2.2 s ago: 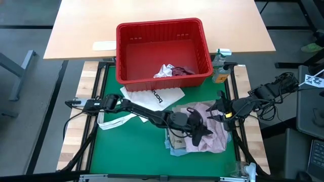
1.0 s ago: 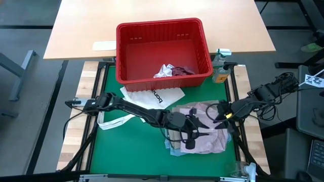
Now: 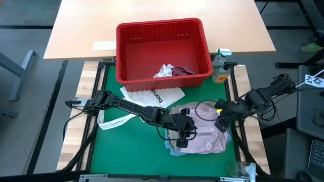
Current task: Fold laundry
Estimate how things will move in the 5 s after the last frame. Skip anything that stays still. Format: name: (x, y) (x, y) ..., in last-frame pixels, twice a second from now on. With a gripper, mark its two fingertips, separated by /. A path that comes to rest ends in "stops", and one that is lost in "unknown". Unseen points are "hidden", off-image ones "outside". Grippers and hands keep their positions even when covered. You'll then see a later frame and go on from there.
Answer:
robot's left gripper: (197, 130)/(197, 133) (197, 131)/(197, 134) (197, 131)/(197, 135) (197, 131)/(197, 134) (197, 131)/(197, 135) (197, 131)/(197, 135) (197, 131)/(197, 135) (197, 132)/(197, 135) (199, 140)/(198, 144) (198, 142)/(198, 146) (195, 140)/(195, 143)
robot's right gripper: (216, 123)/(218, 120) (219, 132)/(221, 128) (224, 127)/(227, 123) (219, 133)/(221, 130) (214, 135)/(216, 133) (216, 135)/(218, 133) (212, 132)/(214, 131) (212, 130)/(212, 130) (223, 127)/(223, 127) (230, 130)/(230, 130) (231, 133)/(232, 131)

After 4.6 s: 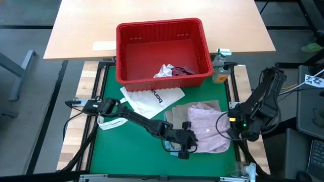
robot's left gripper: (198, 141)/(197, 145) (195, 140)/(195, 143) (196, 141)/(195, 145) (197, 146)/(196, 150) (192, 141)/(191, 145) (194, 139)/(194, 143) (200, 118)/(201, 121) (194, 112)/(195, 115) (195, 112)/(195, 115) (197, 134)/(197, 138) (194, 143)/(193, 147)
robot's right gripper: (229, 131)/(230, 130) (230, 133)/(232, 131) (228, 134)/(230, 130) (219, 146)/(220, 141) (220, 150)/(221, 145) (223, 146)/(224, 140) (218, 121)/(220, 115) (217, 115)/(219, 111) (220, 120)/(222, 115) (212, 133)/(213, 128) (213, 151)/(213, 145)

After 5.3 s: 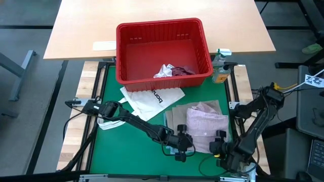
robot's left gripper: (191, 142)/(191, 145) (191, 143)/(191, 146) (197, 135)/(197, 138) (200, 121)/(200, 125) (185, 120)/(186, 123) (178, 128)/(178, 131) (184, 128)/(185, 131) (184, 126)/(186, 130) (185, 128)/(189, 133) (188, 131)/(191, 136) (187, 133)/(190, 136)
robot's right gripper: (212, 151)/(212, 145) (215, 152)/(215, 147) (217, 133)/(217, 127) (219, 118)/(220, 112) (223, 123)/(225, 118) (230, 128)/(232, 124) (233, 132)/(235, 127) (234, 133)/(236, 128) (234, 133)/(237, 128) (233, 134)/(235, 129) (232, 139)/(234, 134)

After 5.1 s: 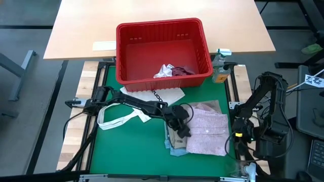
robot's left gripper: (188, 134)/(190, 137) (194, 136)/(195, 139) (190, 121)/(192, 126) (189, 123)/(192, 128) (192, 122)/(194, 128) (193, 133)/(194, 140) (191, 142)/(192, 149) (192, 142)/(193, 149) (191, 126)/(194, 132) (189, 122)/(192, 128) (185, 120)/(190, 125)
robot's right gripper: (230, 140)/(232, 135) (224, 137)/(226, 132) (217, 127)/(219, 122) (216, 132)/(219, 128) (221, 130)/(223, 125) (215, 134)/(218, 130) (209, 144)/(211, 139) (211, 145)/(212, 140) stops

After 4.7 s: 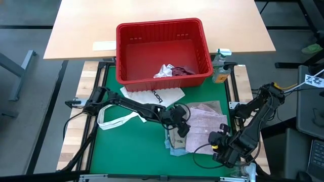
pink towel: (207, 130) (207, 130) (208, 131) (208, 130) (208, 130) (207, 130) (203, 130) (200, 129) stops
robot's left gripper: (186, 121)/(190, 127) (186, 121)/(191, 126) (192, 124)/(194, 126) (193, 123)/(193, 123) (192, 121)/(194, 124) (193, 120)/(194, 121) (186, 121)/(186, 121) (179, 121)/(179, 122) (178, 118)/(179, 120) (183, 112)/(184, 114) (181, 114)/(183, 116)
robot's right gripper: (211, 145)/(213, 140) (212, 146)/(213, 140) (214, 142)/(215, 136) (214, 137)/(217, 132) (214, 138)/(216, 132) (213, 137)/(216, 132) (209, 130)/(211, 125) (205, 124)/(208, 119) (210, 123)/(212, 118) (209, 115)/(212, 110) (211, 115)/(214, 111)

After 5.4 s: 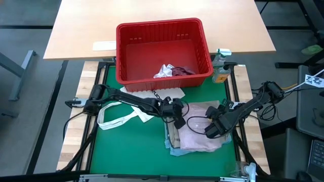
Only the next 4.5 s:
robot's left gripper: (181, 111)/(183, 114) (185, 126)/(186, 129) (186, 143)/(187, 146) (183, 143)/(184, 146) (186, 141)/(187, 145) (194, 127)/(195, 133) (190, 72)/(194, 78) (167, 47)/(172, 50) (158, 64)/(162, 67) (161, 79)/(165, 81)
robot's right gripper: (217, 113)/(219, 109) (213, 131)/(215, 125) (214, 147)/(215, 141) (215, 147)/(216, 141) (212, 150)/(213, 144) (207, 146)/(208, 139) (197, 129)/(198, 124) (192, 112)/(192, 107) (187, 113)/(188, 108) (187, 114)/(187, 109)

